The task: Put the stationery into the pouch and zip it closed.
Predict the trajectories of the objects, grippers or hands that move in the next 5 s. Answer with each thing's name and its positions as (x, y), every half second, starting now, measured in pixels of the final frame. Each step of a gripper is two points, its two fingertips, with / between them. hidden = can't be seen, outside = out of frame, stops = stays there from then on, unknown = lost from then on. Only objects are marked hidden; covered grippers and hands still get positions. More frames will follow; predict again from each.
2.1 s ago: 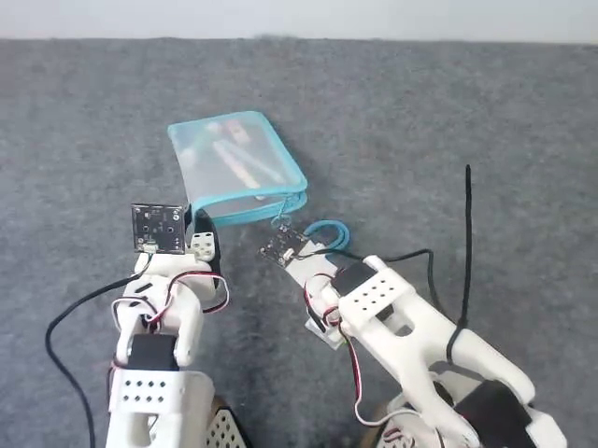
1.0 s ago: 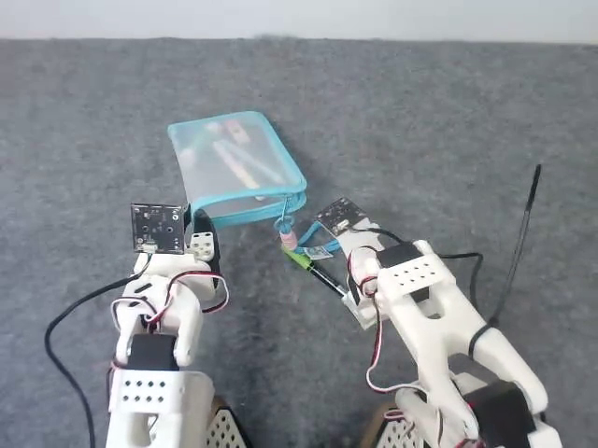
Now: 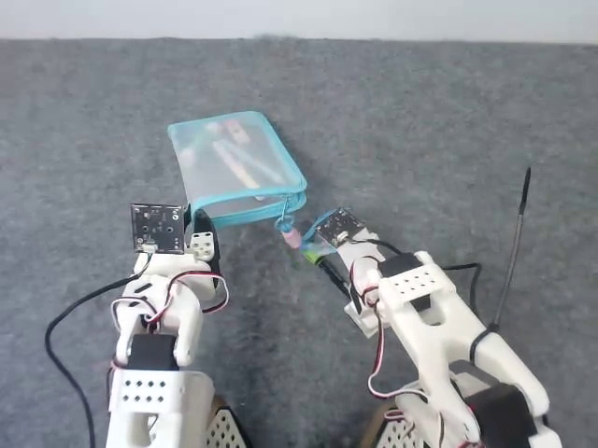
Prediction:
black pen with green cap: (335, 278) (354, 277) (335, 262) (305, 243) (281, 223) (263, 200) (245, 176) (241, 172) stops
right gripper: (346, 283)/(353, 276) (358, 280)/(365, 273) (340, 265)/(346, 258) (314, 248)/(320, 240) (294, 228)/(300, 221) (282, 207)/(290, 199) (271, 185)/(279, 178) (287, 198)/(315, 178) (302, 213)/(347, 182) (287, 204)/(318, 181) (272, 196)/(289, 180)

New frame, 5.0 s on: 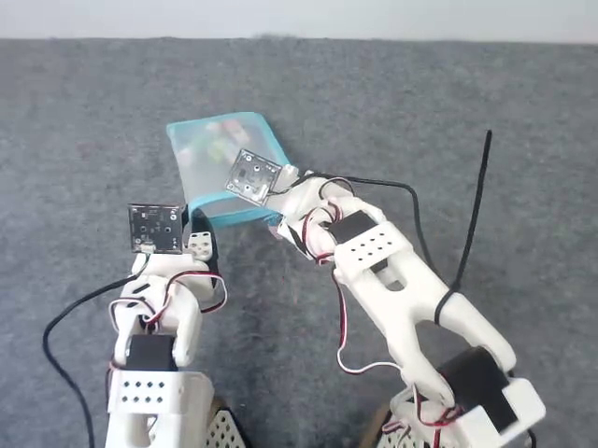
blue mesh zipper pouch: (235, 170) (251, 176) (258, 183) (263, 184) (266, 185) (267, 186) (267, 186) (267, 186) (267, 186) (265, 181) (278, 174)
black pen with green cap: (239, 173) (257, 181) (262, 190) (265, 190) (268, 191) (268, 192) (268, 192) (268, 192) (268, 192) (270, 189) (287, 177)
green and white glue stick: (199, 144) (230, 147) (240, 148) (241, 148) (242, 148) (242, 149) (242, 149) (242, 149) (242, 149) (243, 148) (253, 142)
pink and white eraser: (236, 133) (273, 143) (280, 146) (282, 146) (283, 146) (283, 146) (283, 146) (283, 146) (283, 146) (285, 147) (294, 146)
cream white pen: (249, 171) (266, 180) (270, 188) (274, 186) (276, 186) (276, 187) (276, 187) (276, 187) (276, 187) (278, 185) hidden
light blue pen: (252, 163) (275, 174) (282, 179) (285, 180) (287, 181) (288, 181) (288, 181) (288, 181) (288, 181) (287, 177) hidden
left gripper: (188, 204)/(196, 208) (187, 202)/(194, 205) (195, 214)/(203, 217) (202, 217)/(209, 221) (206, 218)/(213, 223) (206, 217)/(213, 222) (206, 217)/(214, 222) (206, 217)/(214, 222) (206, 217)/(214, 222) (207, 217)/(216, 222) (199, 213)/(235, 216)
right gripper: (272, 196)/(289, 180) (287, 207)/(294, 200) (289, 222)/(296, 215) (293, 232)/(302, 225) (299, 244)/(310, 236) (302, 256)/(324, 232) (299, 259)/(336, 212) (290, 254)/(321, 217) (272, 235)/(304, 197) (285, 211)/(294, 201) (309, 199)/(317, 191)

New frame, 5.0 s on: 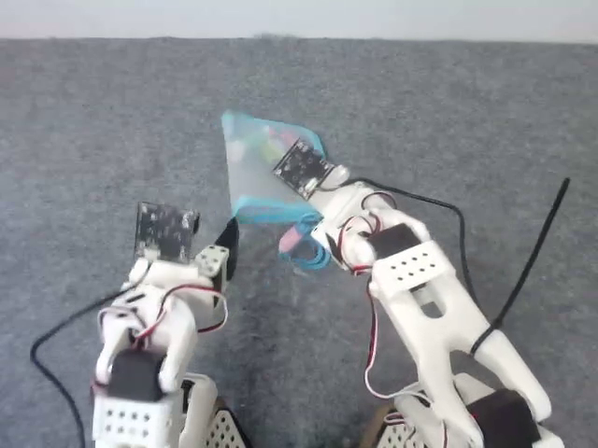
blue mesh zipper pouch: (278, 174) (298, 156) (285, 160) (267, 184) (260, 182) (272, 183) (270, 182) (269, 183) (280, 183) (290, 180) (299, 178)
black pen with green cap: (287, 177) hidden hidden hidden hidden (290, 183) (285, 182) (284, 183) (289, 183) (299, 180) (309, 179)
green and white glue stick: (253, 142) (279, 121) (271, 133) (256, 161) (258, 156) (272, 152) (275, 151) (275, 151) (280, 148) (283, 147) (286, 145)
pink and white eraser: (294, 146) hidden hidden hidden (299, 175) (318, 170) (322, 168) (323, 168) (328, 169) (331, 162) (334, 157)
cream white pen: hidden hidden hidden hidden hidden hidden (294, 183) (295, 183) (302, 181) (310, 179) (318, 177)
light blue pen: hidden hidden hidden hidden hidden hidden (306, 184) (306, 184) (312, 182) (319, 178) (326, 175)
left gripper: (199, 213)/(235, 216) (234, 220)/(266, 231) (263, 229)/(304, 248) (263, 231)/(302, 249) (240, 228)/(254, 233) (224, 223)/(232, 226) (238, 229)/(247, 233) (240, 230)/(249, 235) (226, 228)/(235, 232) (213, 225)/(221, 229) (202, 220)/(209, 224)
right gripper: (309, 199)/(317, 191) (320, 189)/(327, 182) (305, 197)/(312, 189) (289, 215)/(296, 207) (284, 218)/(292, 210) (294, 216)/(302, 209) (282, 219)/(290, 212) (278, 221)/(285, 214) (293, 225)/(300, 217) (308, 218)/(315, 211) (324, 213)/(331, 205)

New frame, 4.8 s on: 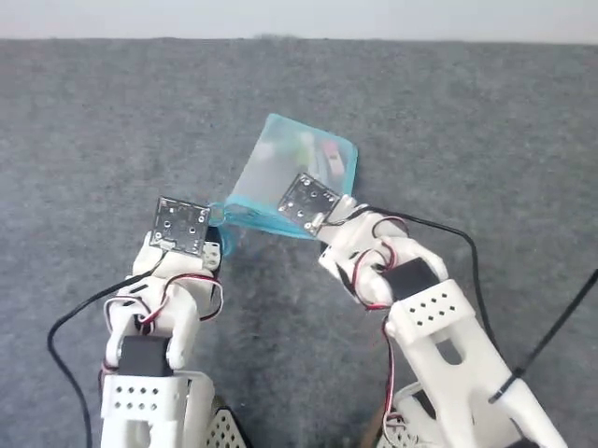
blue mesh zipper pouch: (296, 179) (303, 177) (315, 185) (325, 190) (325, 191) (325, 191) (326, 203) stops
black pen with green cap: (306, 178) (314, 179) (325, 185) (334, 189) (334, 190) (334, 191) (331, 202) stops
green and white glue stick: (285, 146) (288, 145) (294, 149) (299, 153) (299, 153) (299, 154) (300, 159) stops
pink and white eraser: (333, 158) (336, 155) (344, 152) (349, 150) stops
cream white pen: (315, 177) (322, 177) (333, 181) (341, 184) (341, 184) (341, 184) (340, 193) stops
light blue pen: (323, 175) (330, 175) (341, 178) (349, 180) (349, 180) (350, 181) (350, 189) stops
left gripper: (206, 223)/(213, 227) (196, 217)/(203, 219) (239, 228)/(247, 232) (269, 235)/(286, 242) (255, 232)/(299, 253) (265, 241)/(299, 267) (229, 216)/(283, 238) (208, 210)/(270, 226) (197, 221)/(245, 232) (187, 236)/(216, 242) (177, 250)/(188, 253)
right gripper: (317, 215)/(324, 207) (335, 210)/(342, 203) (352, 215)/(360, 208) (366, 218)/(374, 213) (366, 218)/(374, 213) (366, 218)/(374, 213) (372, 231)/(383, 224) (382, 242)/(414, 228) (394, 250)/(423, 237) (406, 257)/(426, 249) (419, 265)/(429, 261)

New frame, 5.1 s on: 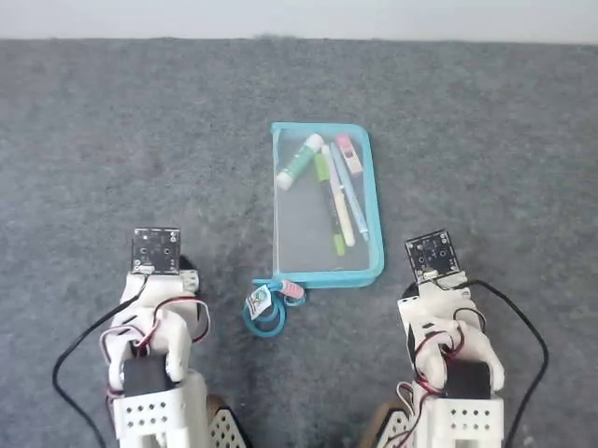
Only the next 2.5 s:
left gripper: (175, 253)/(182, 255) (176, 259)/(183, 261) (177, 265)/(184, 267) (178, 272)/(185, 273) stops
right gripper: (421, 266)/(430, 263) (421, 272)/(429, 269) (420, 277)/(429, 274) (420, 283)/(428, 280) stops

